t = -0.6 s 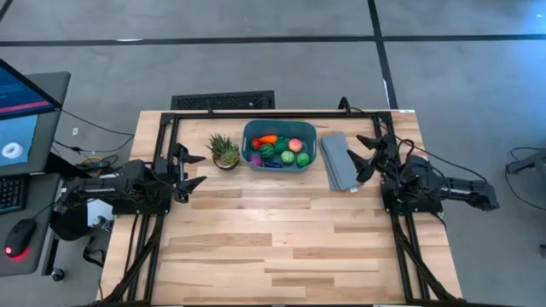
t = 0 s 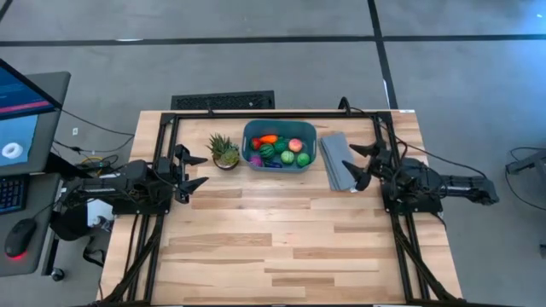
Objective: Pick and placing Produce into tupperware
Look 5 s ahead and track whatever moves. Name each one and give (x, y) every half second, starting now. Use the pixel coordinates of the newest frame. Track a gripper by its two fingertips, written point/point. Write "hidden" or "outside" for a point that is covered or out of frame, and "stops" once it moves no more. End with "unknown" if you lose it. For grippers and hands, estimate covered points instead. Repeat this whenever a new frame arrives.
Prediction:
robot's left gripper: (208, 160)/(209, 177) (210, 162)/(211, 179) (211, 167)/(210, 184) (214, 171)/(213, 188) stops
robot's right gripper: (342, 161)/(350, 145) (340, 168)/(346, 151) (340, 183)/(340, 164) stops

